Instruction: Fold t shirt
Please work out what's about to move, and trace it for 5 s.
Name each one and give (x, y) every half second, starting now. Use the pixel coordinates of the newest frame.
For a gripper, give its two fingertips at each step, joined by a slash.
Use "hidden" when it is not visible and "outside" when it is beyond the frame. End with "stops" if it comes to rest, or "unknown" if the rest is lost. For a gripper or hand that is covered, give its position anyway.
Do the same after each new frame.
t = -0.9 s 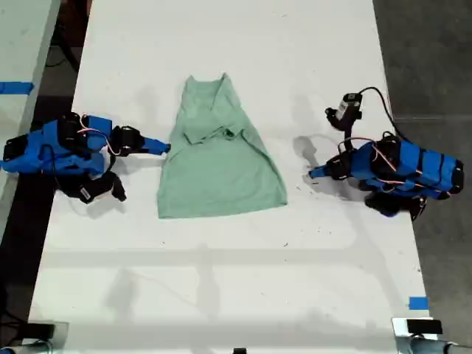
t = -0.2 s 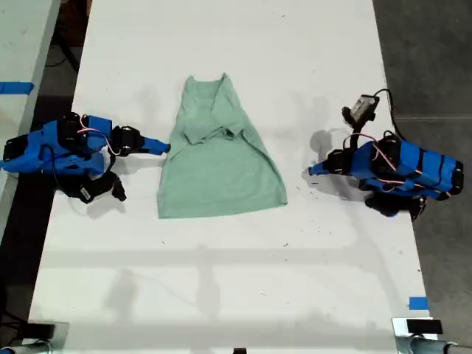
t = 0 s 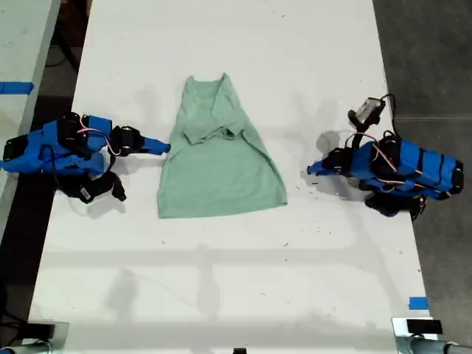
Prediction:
light green t-shirt: (217, 159) (217, 159) (217, 159) (213, 158) (208, 157) stops
robot's right gripper: (317, 173)/(313, 171) (316, 177)/(309, 175) (303, 168)/(286, 165) (282, 179)/(279, 179) (262, 168)/(260, 168) (224, 182)/(222, 182) (239, 172)/(228, 175) (305, 186)/(304, 186) (313, 183)/(311, 183) stops

